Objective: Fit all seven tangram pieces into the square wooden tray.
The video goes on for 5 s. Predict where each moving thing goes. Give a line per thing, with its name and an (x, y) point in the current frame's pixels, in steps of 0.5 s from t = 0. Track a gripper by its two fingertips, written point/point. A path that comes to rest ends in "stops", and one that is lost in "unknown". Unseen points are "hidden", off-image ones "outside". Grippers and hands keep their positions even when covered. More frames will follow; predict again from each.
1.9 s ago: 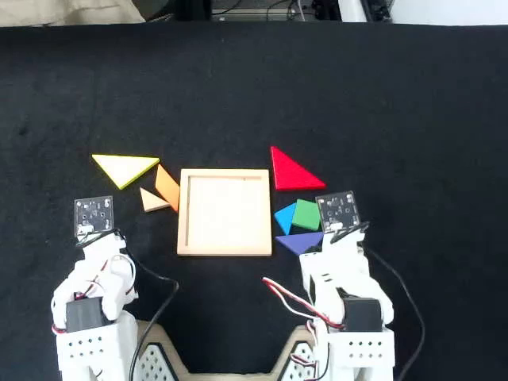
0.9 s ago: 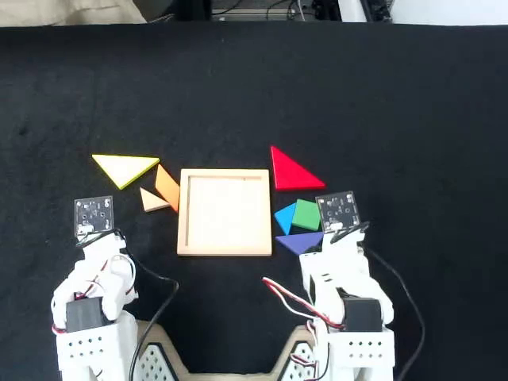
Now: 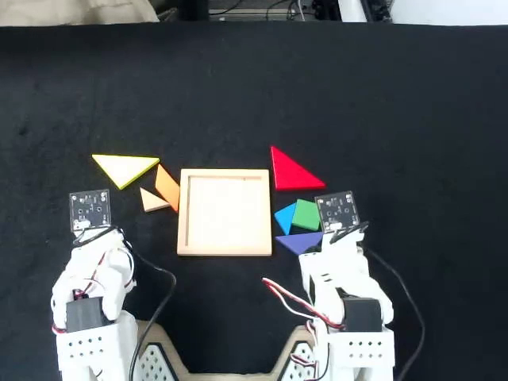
left gripper: (110, 248)/(104, 248) (97, 210)/(90, 211) (104, 195)/(96, 196) (112, 180)/(103, 182) (120, 168)/(109, 169) (133, 166)/(113, 168) (146, 165)/(117, 166) (150, 164)/(118, 166) (150, 164)/(117, 167) (150, 162)/(115, 168) (146, 158)/(111, 168)
right gripper: (322, 249)/(329, 248) (318, 216)/(328, 213) (317, 197)/(327, 194) (317, 178)/(326, 175) (316, 161)/(326, 157) (315, 147)/(329, 142) (315, 133)/(332, 127) (312, 131)/(333, 125) (309, 138)/(331, 131) (303, 146)/(328, 139) (291, 163)/(319, 152)

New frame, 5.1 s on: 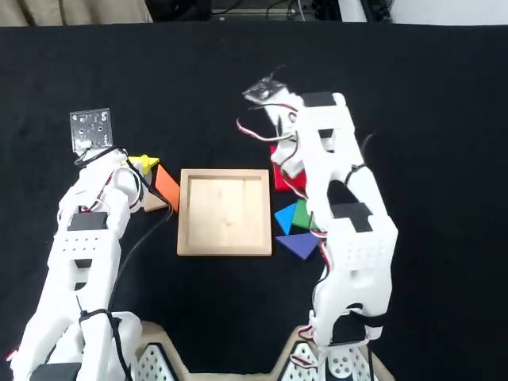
large red triangle: (291, 173) (291, 173) (289, 175) (283, 175) (278, 177) (278, 178) (278, 177) (281, 177) (287, 179) (295, 181) (285, 173)
square wooden tray: (225, 212) (225, 212) (224, 212) (220, 213) (215, 216) stops
orange parallelogram: (168, 187) (168, 187) (167, 188) (161, 189) (155, 190) stops
right gripper: (288, 166)/(317, 155) (281, 179)/(311, 165) (281, 182)/(309, 168) (281, 186)/(300, 173) (280, 187)/(294, 175) (272, 184)/(294, 172) (263, 180)/(290, 167) (266, 178)/(290, 166) (275, 179)/(295, 169) (286, 183)/(303, 174) (272, 167)/(290, 159)

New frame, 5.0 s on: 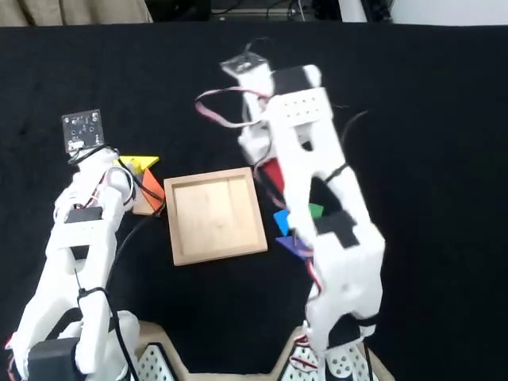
large red triangle: (285, 173) (243, 213) (233, 221) (228, 217) (227, 214) (227, 214) (227, 214) (227, 214) (224, 218) (210, 205) (212, 211)
left gripper: (138, 163)/(105, 170) (107, 168)/(82, 182) (99, 170)/(77, 188) stops
right gripper: (272, 167)/(290, 159) (227, 213)/(244, 200) (218, 225)/(235, 211) (215, 218)/(233, 204) (218, 197)/(238, 183) (215, 198)/(236, 184) (229, 203)/(247, 189) (244, 208)/(259, 195) (231, 225)/(245, 210) (206, 207)/(225, 192) (215, 204)/(232, 190)

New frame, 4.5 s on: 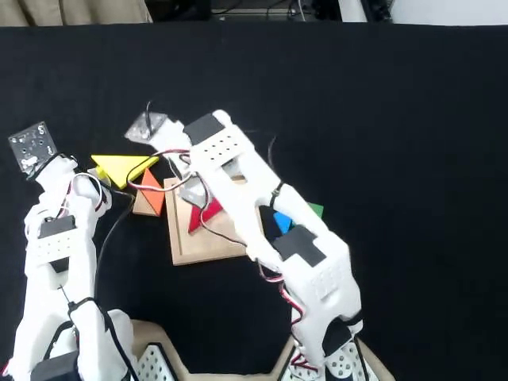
large red triangle: (210, 205) (213, 212) (216, 218) (217, 222) (218, 231) (223, 245) stops
left gripper: (100, 169)/(78, 188) (100, 169)/(78, 188) (100, 169)/(78, 188) (100, 169)/(78, 188) (100, 169)/(78, 188) (104, 169)/(81, 186) (118, 174)/(93, 179) (131, 193)/(111, 166) (114, 190)/(105, 152) (126, 200)/(116, 156) (129, 189)/(120, 157)
right gripper: (206, 206)/(225, 191) (216, 204)/(232, 190) (226, 201)/(240, 189) (213, 197)/(226, 186) (208, 215)/(221, 206) (216, 215)/(228, 207) (256, 172)/(267, 167) (284, 194)/(295, 190) (287, 199)/(298, 195) stops

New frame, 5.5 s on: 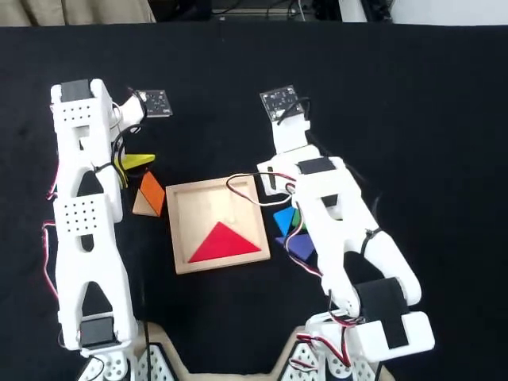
large yellow triangle: (121, 164) (116, 149) (120, 126) (154, 160) (180, 207) (185, 214) (189, 221) (191, 225) stops
left gripper: (125, 187)/(118, 156) (118, 162)/(115, 144) (129, 134)/(119, 121) (171, 152)/(152, 151) (195, 204)/(176, 204) (197, 212)/(178, 213) (200, 219)/(181, 221) (202, 222)/(182, 224) (207, 217)/(183, 222) (221, 206)/(189, 215) (235, 200)/(200, 208)
right gripper: (287, 199)/(298, 195) (287, 199)/(298, 195) (289, 199)/(300, 195) (298, 196)/(310, 193) (298, 196)/(310, 193) (298, 196)/(310, 193) (298, 196)/(310, 193) (298, 196)/(310, 193) (298, 196)/(310, 193) (302, 195)/(313, 192) (310, 193)/(322, 191)

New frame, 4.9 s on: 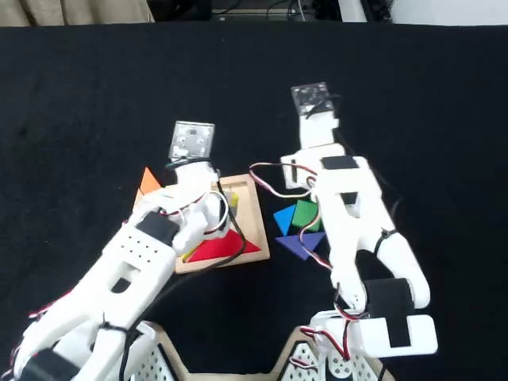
left gripper: (235, 198)/(198, 207) (233, 211)/(209, 212) (214, 208)/(190, 211) (221, 215)/(198, 214) (228, 221)/(206, 216) (192, 195)/(168, 192) (168, 184)/(143, 186) (159, 176)/(136, 180) (164, 179)/(138, 182) (169, 189)/(142, 184) (165, 203)/(142, 186)
right gripper: (308, 194)/(319, 191) (321, 190)/(332, 188) stops

